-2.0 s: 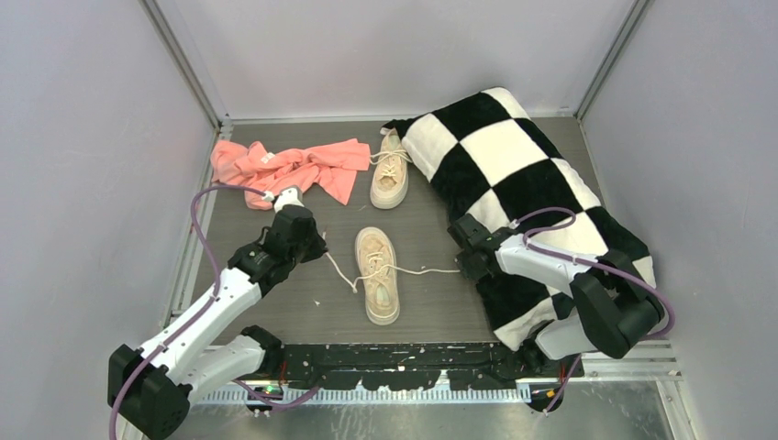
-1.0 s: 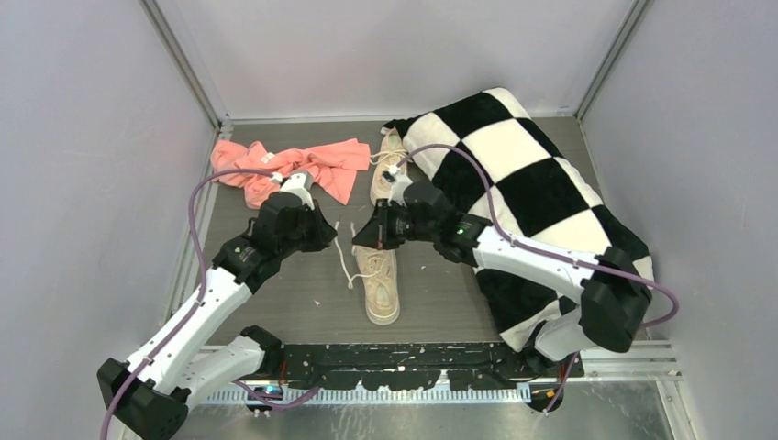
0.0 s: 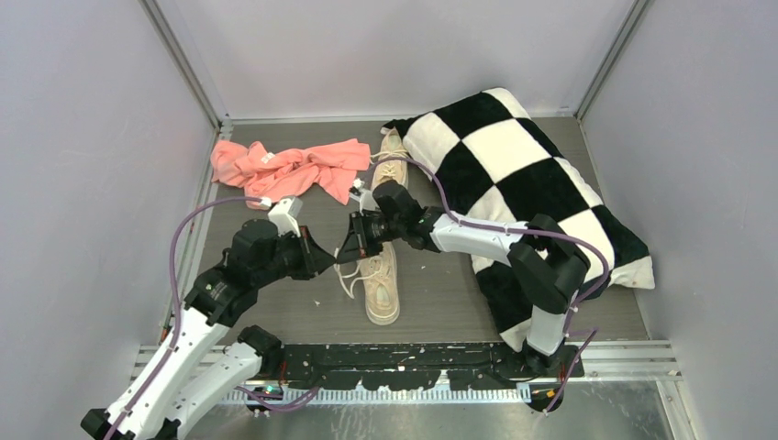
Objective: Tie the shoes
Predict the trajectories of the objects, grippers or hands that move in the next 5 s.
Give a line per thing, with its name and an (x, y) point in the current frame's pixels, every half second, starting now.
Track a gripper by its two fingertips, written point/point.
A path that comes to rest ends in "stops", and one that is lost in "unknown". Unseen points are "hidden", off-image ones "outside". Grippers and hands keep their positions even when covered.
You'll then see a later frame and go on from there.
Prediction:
robot's left gripper: (334, 258)/(335, 258) (348, 241)/(349, 241) (344, 241)/(345, 241) (340, 239)/(341, 239) (335, 237)/(336, 236) (333, 243)/(334, 242) (331, 247)/(332, 247) (316, 263)/(331, 251) (345, 258)/(360, 251) (362, 263)/(372, 260) (372, 266)/(377, 265)
robot's right gripper: (337, 262)/(338, 262) (368, 244)/(383, 243) (347, 278)/(362, 270) (333, 286)/(348, 277) (328, 287)/(343, 277) (330, 286)/(331, 286) (353, 285)/(353, 285) (379, 283)/(379, 283) (387, 272)/(387, 271) (393, 275)/(394, 275) (399, 276)/(399, 275)

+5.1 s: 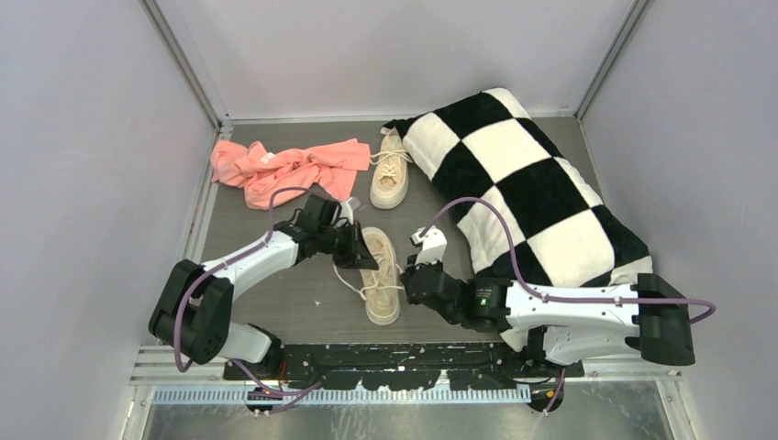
robot's left gripper: (376, 267)/(377, 266) (374, 261)/(375, 261) (373, 261)/(374, 261) (375, 265)/(376, 265) (376, 263)/(377, 262) (375, 263)/(376, 262) (373, 263)/(377, 262) (364, 266)/(374, 263) (365, 267)/(373, 265) (372, 261)/(379, 260) (369, 253)/(375, 252)
robot's right gripper: (403, 276)/(403, 276) (395, 279)/(395, 279) (385, 280)/(386, 280) (386, 269)/(386, 269) (383, 278)/(383, 278) (376, 274)/(376, 274) (380, 283)/(380, 283) (382, 284)/(382, 284) (387, 277)/(387, 277) (386, 272)/(387, 272) (385, 271)/(386, 271)

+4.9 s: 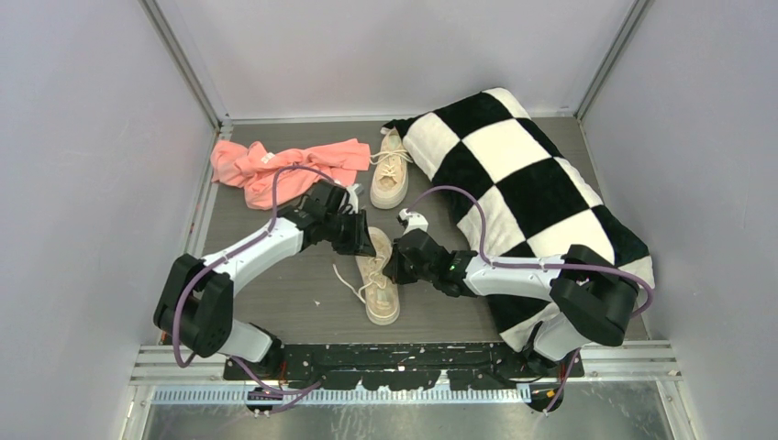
robot's left gripper: (369, 254)/(376, 253) (371, 250)/(377, 249) (375, 250)/(382, 251) (377, 254)/(384, 255) (382, 255)/(383, 255) (375, 245)/(376, 245) (372, 230)/(373, 230) (377, 221)/(378, 221) (373, 221)/(376, 222) (338, 229)/(371, 225) (321, 287)/(350, 276)
robot's right gripper: (385, 271)/(386, 271) (385, 271)/(385, 271) (385, 271)/(386, 271) (386, 271)/(386, 271) (386, 271)/(386, 271) (388, 268)/(396, 267) (384, 254)/(405, 248) (364, 248)/(383, 240) (372, 237)/(373, 237) (402, 245)/(402, 245) (404, 246)/(405, 246)

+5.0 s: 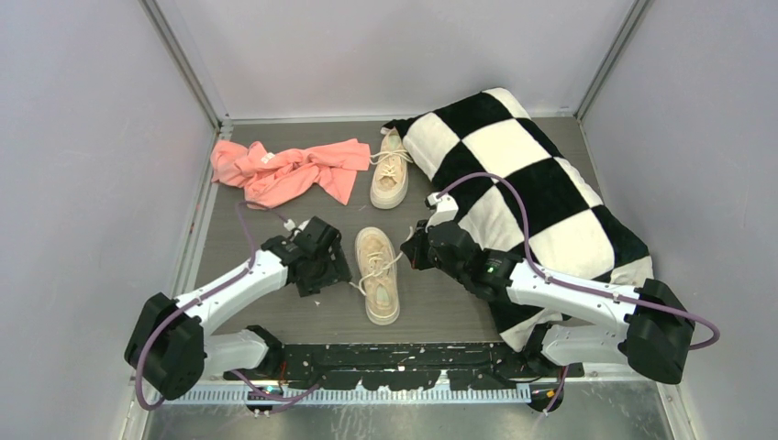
cream shoelace: (377, 267) (377, 267) (377, 267) (371, 264) (368, 267) (365, 270) (364, 266) (366, 267) (366, 266) (362, 261) (358, 257)
robot's left gripper: (320, 290)/(348, 278) (332, 278)/(351, 263) (336, 266)/(337, 266) (291, 272)/(291, 272) (264, 267)/(264, 266) (256, 287)/(257, 286) (241, 262)/(242, 261) (249, 277)/(250, 276) (279, 241)/(280, 241) (297, 241)/(298, 241) (316, 244)/(317, 243)
robot's right gripper: (404, 246)/(405, 246) (405, 246)/(405, 246) (409, 245)/(409, 245) (429, 251)/(429, 251) (429, 253)/(429, 253) (429, 257)/(430, 257) (431, 241)/(432, 241) (438, 250)/(438, 250) (415, 224)/(415, 225) (336, 225)/(337, 225) (313, 224)/(326, 225)

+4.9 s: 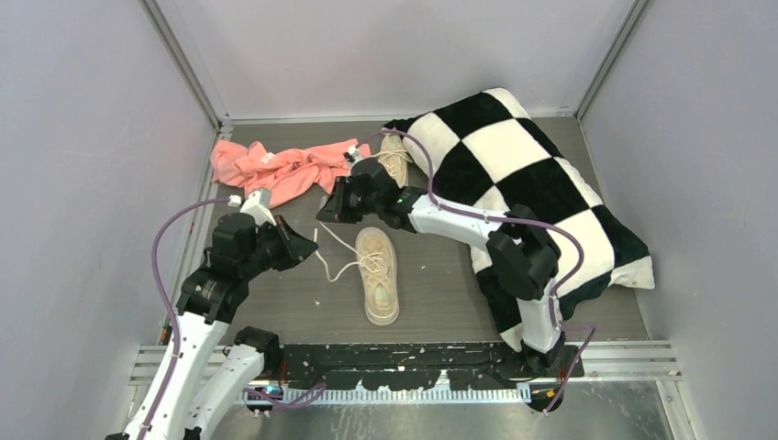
robot's left gripper: (315, 244)/(316, 244) (323, 238)/(324, 238) (357, 215)/(358, 215) (372, 203)/(373, 203) (371, 200)/(372, 200) (369, 198)/(370, 198) (332, 209)/(359, 198) (341, 257)/(361, 253) (346, 259)/(362, 248) (341, 250)/(354, 244) (353, 264)/(363, 261)
robot's right gripper: (318, 219)/(321, 220) (355, 215)/(381, 218) (374, 264)/(396, 248) (344, 261)/(367, 239) (340, 256)/(350, 247) (342, 246)/(342, 245) (368, 246)/(368, 246) (378, 248)/(378, 248) stops

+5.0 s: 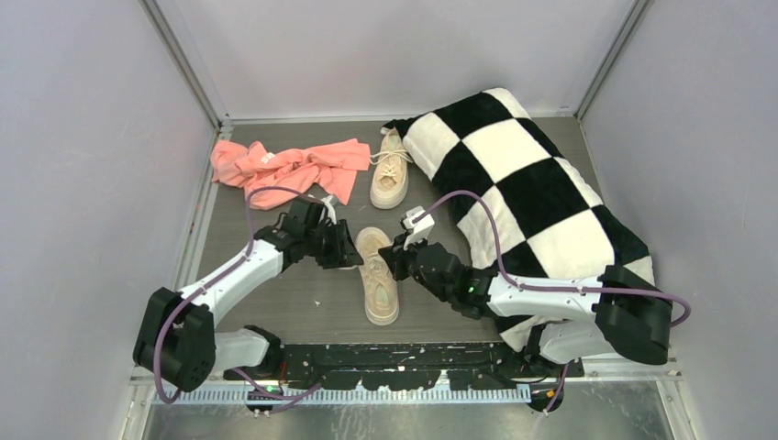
robot's left gripper: (353, 264)/(362, 261) (359, 259)/(368, 257) (367, 256)/(368, 255) (353, 253)/(367, 252) (359, 261)/(366, 260) (365, 261)/(372, 260) (361, 252)/(364, 252) (345, 259)/(354, 252) (348, 279)/(355, 261) (351, 270)/(353, 258) (338, 271)/(341, 251)

